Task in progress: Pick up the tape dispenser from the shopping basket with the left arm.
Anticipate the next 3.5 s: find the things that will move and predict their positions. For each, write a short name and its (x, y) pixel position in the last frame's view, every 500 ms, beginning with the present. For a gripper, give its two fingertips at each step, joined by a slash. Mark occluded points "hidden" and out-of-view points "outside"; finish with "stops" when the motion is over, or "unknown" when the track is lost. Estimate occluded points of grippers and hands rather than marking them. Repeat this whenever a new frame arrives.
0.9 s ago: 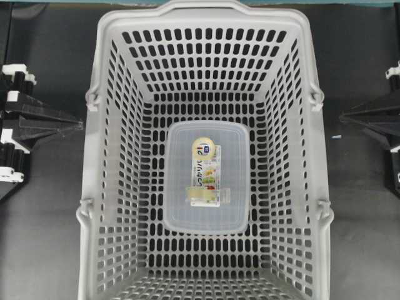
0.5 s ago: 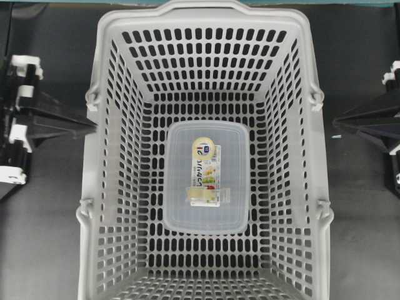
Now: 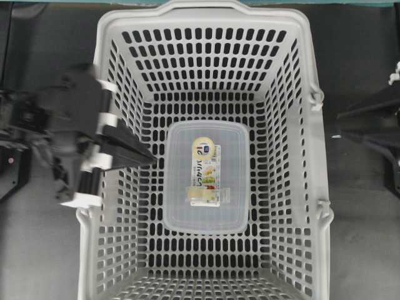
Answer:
clear tape dispenser with yellowish tape: (208, 195) (208, 195) (208, 195) (208, 195) (211, 182) (210, 171) stops
left gripper: (156, 159)/(156, 163) (182, 164)/(181, 171) (193, 168)/(191, 186) (204, 172)/(200, 200) (206, 173)/(204, 187) (203, 163)/(201, 176) stops
right gripper: (337, 116)/(340, 130) (339, 107)/(346, 148) (341, 107)/(349, 148) (343, 108)/(351, 148) (346, 106)/(354, 148) (347, 107)/(356, 148) stops

